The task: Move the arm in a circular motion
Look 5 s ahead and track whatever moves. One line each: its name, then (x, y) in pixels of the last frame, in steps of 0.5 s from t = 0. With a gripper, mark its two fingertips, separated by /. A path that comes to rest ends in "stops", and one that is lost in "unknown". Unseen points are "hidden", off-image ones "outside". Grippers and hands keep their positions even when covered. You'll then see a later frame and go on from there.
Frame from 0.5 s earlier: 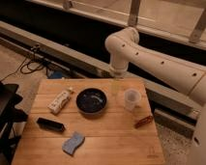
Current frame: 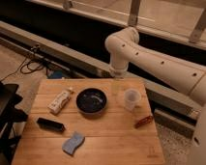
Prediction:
robot's right gripper: (115, 96)/(116, 77) (115, 96)/(116, 77) (115, 96)/(116, 77) (113, 97)/(114, 77) (106, 99)/(107, 79) (106, 101)/(107, 80) (108, 100)/(109, 79) (108, 101)/(110, 79) (107, 100)/(109, 78) (113, 100)/(116, 79) (133, 96)/(139, 76)

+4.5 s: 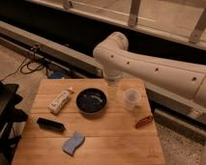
robot's right gripper: (113, 100)/(116, 79) (133, 96)/(139, 76) (142, 94)/(147, 75) (131, 95)/(135, 75) (124, 90)/(128, 71) (123, 89)/(126, 69) (123, 89)/(126, 69) (121, 89)/(125, 69) (116, 93)/(118, 72) (104, 105)/(102, 84) (109, 105)/(107, 83)

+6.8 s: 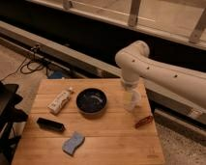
robot's right gripper: (126, 105)/(128, 85) (140, 98)/(146, 80) (135, 88)/(138, 71) (117, 88)/(118, 70) (106, 101)/(105, 81) (115, 105)/(116, 85) (136, 103)/(139, 84) (148, 96)/(151, 79) (141, 97)/(143, 79) (131, 96)/(132, 78) (126, 92)/(127, 74)

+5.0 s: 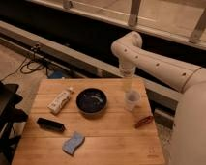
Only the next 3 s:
robot's right gripper: (126, 92)/(127, 74) (124, 92)/(124, 73) (112, 92)/(109, 72) (106, 104)/(101, 82) (122, 114)/(118, 92) (142, 107)/(142, 86) (144, 103)/(145, 83)

